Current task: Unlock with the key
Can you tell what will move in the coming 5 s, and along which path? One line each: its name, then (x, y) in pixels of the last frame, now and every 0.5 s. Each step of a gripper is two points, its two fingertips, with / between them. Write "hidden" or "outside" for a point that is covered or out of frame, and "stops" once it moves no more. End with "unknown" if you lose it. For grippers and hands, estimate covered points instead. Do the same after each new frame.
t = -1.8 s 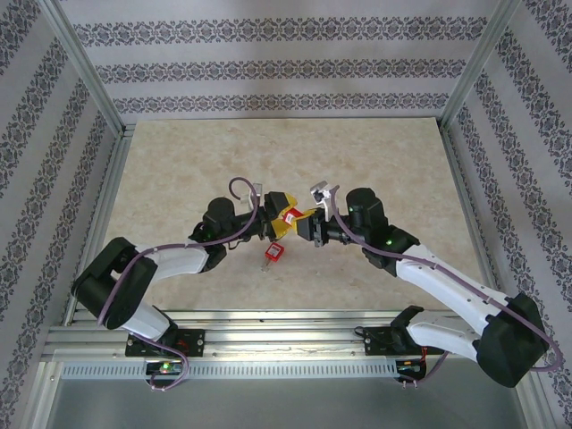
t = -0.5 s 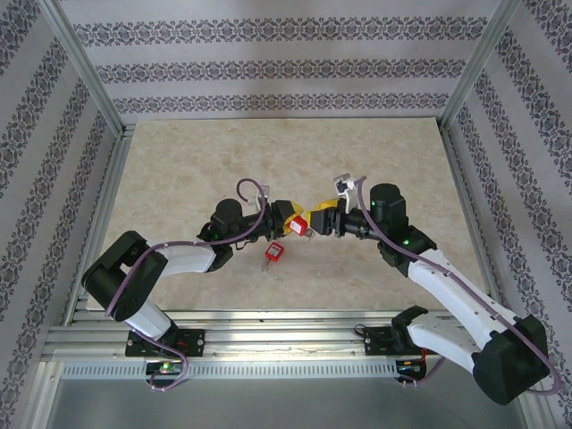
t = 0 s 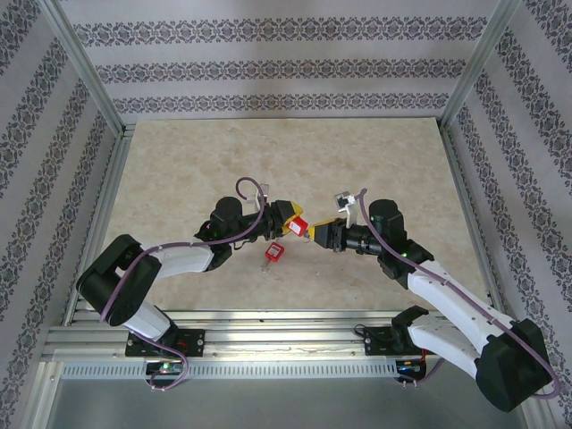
robot's left gripper: (300, 217)/(302, 210) (299, 216)/(301, 210) (300, 214)/(302, 208) (298, 215)/(301, 210) (298, 217)/(301, 213) (297, 218)/(300, 213) (276, 209)/(284, 198) (271, 226)/(279, 225) (275, 224)/(282, 223) (280, 218)/(285, 217) (285, 209)/(285, 209)
robot's right gripper: (309, 229)/(313, 227) (309, 227)/(309, 227) (311, 228)/(318, 227) (300, 230)/(307, 225) (294, 230)/(299, 226) (294, 230)/(297, 228) (296, 232)/(298, 230) (298, 226)/(300, 225) stops

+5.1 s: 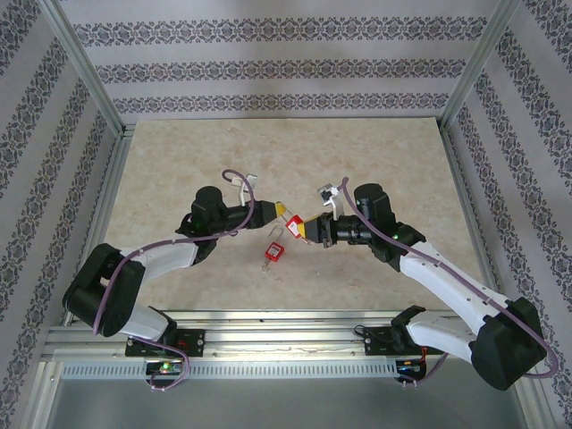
red padlock: (292, 223) (296, 228) (300, 232) (304, 238) (303, 242) stops
small metal key: (307, 240) hidden hidden hidden hidden (314, 266) (314, 266) hidden hidden hidden hidden
robot's left gripper: (283, 208)/(283, 208) (278, 207)/(281, 206) (261, 204)/(265, 199) (278, 228)/(283, 221) (289, 233)/(293, 225) (290, 227)/(295, 218) (294, 227)/(298, 219) (293, 230)/(297, 223) (293, 233)/(296, 227) (293, 238)/(296, 233) (289, 237)/(296, 229)
robot's right gripper: (298, 228)/(300, 227) (300, 229)/(301, 228) (303, 237)/(305, 236) (309, 243)/(312, 242) (307, 247)/(310, 246) (304, 252)/(307, 251) (302, 251)/(304, 250) (305, 249)/(307, 248) stops

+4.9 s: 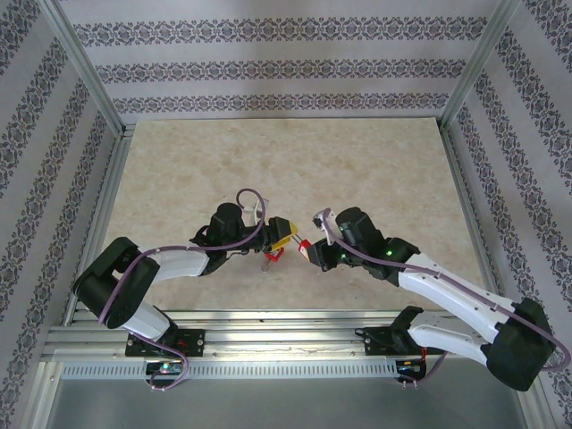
red padlock: (304, 246) (297, 241) (292, 234) (291, 233) (291, 233) (291, 238) (292, 241) hidden hidden hidden hidden
robot's left gripper: (290, 238)/(296, 230) (293, 216)/(296, 210) (294, 224)/(296, 218) (292, 216)/(292, 212) (290, 221)/(291, 217) (286, 225)/(288, 223) (288, 228)/(289, 227) (299, 235)/(300, 234) (314, 244)/(314, 244) (313, 250)/(314, 250) (313, 244)/(314, 243)
robot's right gripper: (308, 251)/(310, 250) (302, 245)/(304, 245) (298, 237)/(300, 237) (298, 233)/(299, 233) (296, 234)/(298, 234) (295, 241)/(297, 241) (295, 247)/(298, 246) (306, 253)/(308, 251) (318, 263)/(321, 261) (315, 268)/(318, 267) (300, 269)/(308, 265)

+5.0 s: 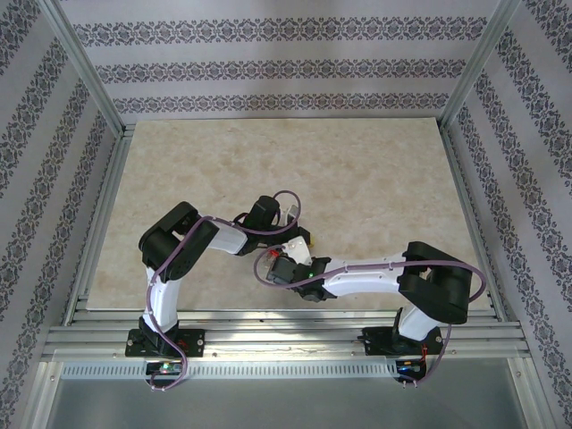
robot's left gripper: (312, 244)/(314, 243) (311, 243)/(313, 242) (308, 243)/(316, 237) (312, 233)/(328, 221) (304, 217)/(318, 203) (272, 176)/(285, 160) (261, 175)/(274, 158) (244, 158)/(258, 146) (239, 178)/(254, 169) (238, 181)/(254, 173) (236, 186)/(251, 178)
robot's right gripper: (300, 269)/(308, 266) (298, 268)/(304, 266) (297, 268)/(299, 267) (309, 269)/(311, 268) (318, 272)/(320, 271) (313, 275)/(320, 269) (301, 277)/(319, 268) (308, 268)/(334, 263) (303, 275)/(326, 267) (305, 273)/(313, 269) (315, 254)/(320, 252)

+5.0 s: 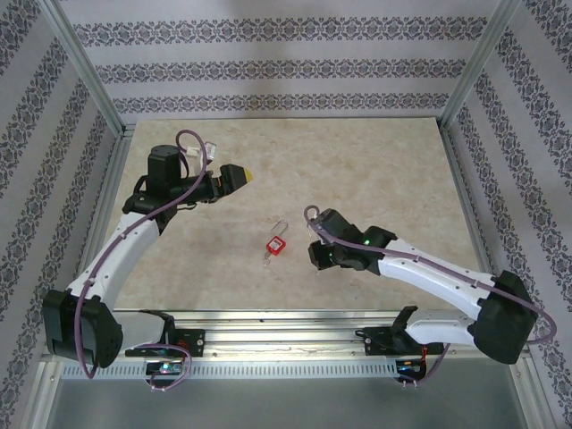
red padlock: (314, 249) (297, 265) (288, 266) (288, 261) (295, 257) (302, 257) (308, 262) (311, 266) (308, 269) (301, 271) (295, 273)
small metal key: (318, 272) (307, 283) (299, 285) (298, 280) (303, 276) (311, 277) (316, 281) (316, 283) (311, 285) (304, 286) (298, 287)
robot's left gripper: (236, 186)/(251, 178) (235, 192)/(251, 184) (263, 217)/(274, 210) (292, 225)/(299, 215) (299, 224)/(300, 214) (300, 227)/(300, 217) (307, 238)/(310, 227) (306, 232)/(309, 220) (291, 205)/(302, 203) (282, 212)/(295, 209) (266, 204)/(282, 200)
robot's right gripper: (315, 254)/(320, 252) (298, 273)/(303, 272) (289, 273)/(293, 273) (284, 267)/(289, 267) (295, 262)/(299, 263) (302, 262)/(306, 263) (310, 271)/(315, 273) (310, 270)/(315, 272) (310, 273)/(315, 274) (307, 270)/(312, 272) (292, 276)/(296, 278)

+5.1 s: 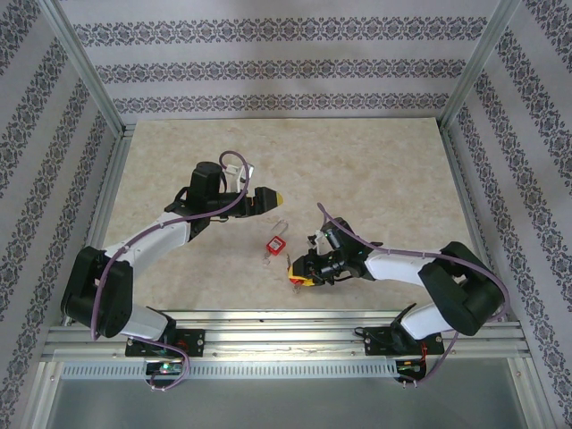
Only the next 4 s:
red padlock: (294, 273) (299, 272) (316, 264) (315, 252) (313, 247) stops
small metal key: (297, 288) (303, 286) (319, 280) (317, 267) (314, 262) stops
robot's left gripper: (265, 204)/(281, 200) (265, 206)/(281, 202) (263, 204)/(280, 201) (251, 196)/(268, 195) (244, 199)/(262, 196) (224, 204)/(244, 199) (169, 209)/(199, 207) (173, 203)/(203, 205) (172, 200)/(202, 202)
robot's right gripper: (291, 276)/(295, 279) (298, 273)/(302, 276) (313, 268)/(319, 270) (311, 251)/(318, 252) (304, 253)/(321, 256) (318, 228)/(349, 236) (377, 224)/(409, 226) (373, 203)/(404, 205) (380, 191)/(411, 195)

